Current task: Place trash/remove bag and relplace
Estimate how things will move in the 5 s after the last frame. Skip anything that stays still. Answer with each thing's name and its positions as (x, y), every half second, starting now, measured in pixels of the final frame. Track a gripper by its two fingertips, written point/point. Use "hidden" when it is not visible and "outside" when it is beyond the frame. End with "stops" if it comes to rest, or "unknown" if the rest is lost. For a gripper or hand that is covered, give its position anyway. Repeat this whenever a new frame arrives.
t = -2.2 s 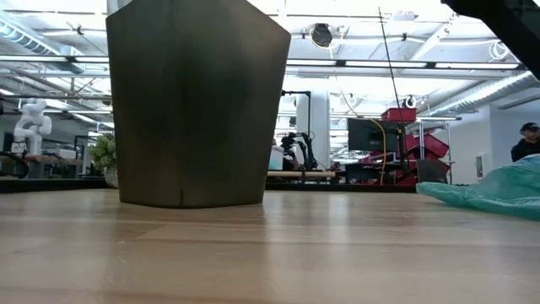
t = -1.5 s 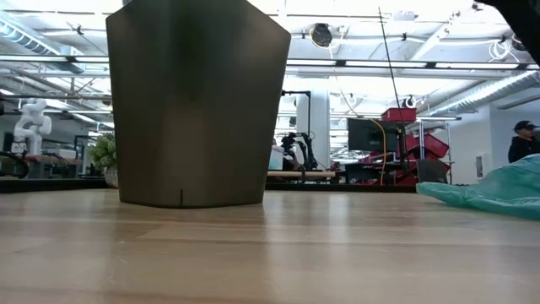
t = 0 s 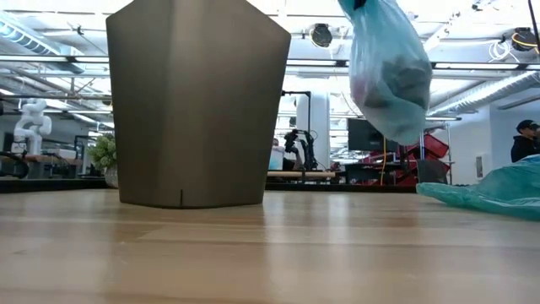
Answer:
filled blue trash bag: (391, 69) (381, 120) (396, 135) (403, 152) (402, 152) (401, 152) (400, 152) (398, 149) (402, 159) stops
robot's right gripper: (355, 12)/(355, 12) (373, 50)/(373, 50) (378, 78)/(378, 78) (384, 118)/(384, 118) (381, 164)/(381, 164) (376, 166)/(377, 166) (367, 112)/(382, 118) (370, 59)/(386, 67) (401, 4)/(410, 20) (451, 10)/(461, 23) outside

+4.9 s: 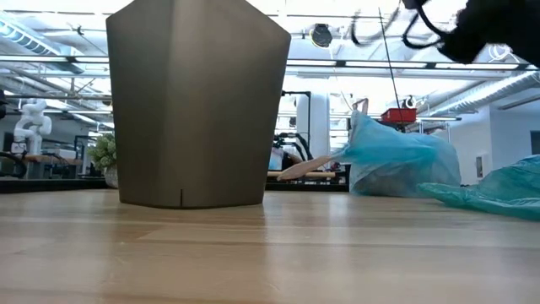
empty teal trash bag: (499, 190) (499, 190) (437, 148) (375, 105) (312, 63) (316, 41) (307, 22) (299, 18) (291, 17) (284, 18) (277, 19)
robot's right gripper: outside outside (499, 172)/(506, 172) (350, 41)/(350, 41) outside outside outside outside outside outside outside

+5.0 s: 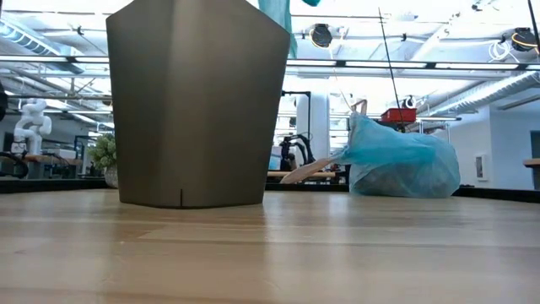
empty teal trash bag: (277, 19) hidden hidden hidden hidden hidden hidden hidden hidden hidden (269, 7)

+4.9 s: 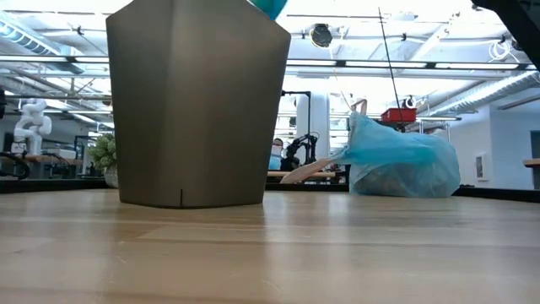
empty teal trash bag: (269, 7) hidden (260, 6) (276, 2) (275, 2) (271, 3) (266, 4) (275, 8) (283, 13) stops
robot's right gripper: outside outside outside outside outside outside outside (229, 4)/(229, 4) outside outside outside

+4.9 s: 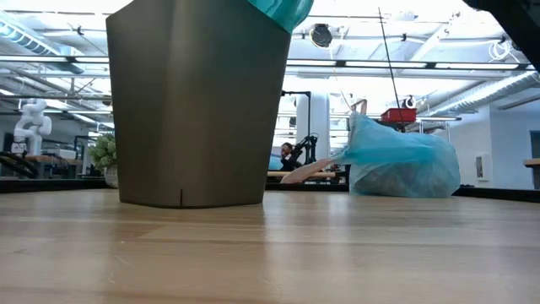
empty teal trash bag: (283, 12) (277, 8) (277, 9) (273, 8) (273, 7) (277, 11) (269, 6) (275, 9) (276, 9) (268, 8) (270, 8)
robot's right gripper: outside outside outside (153, 16)/(153, 16) outside outside outside outside outside outside outside

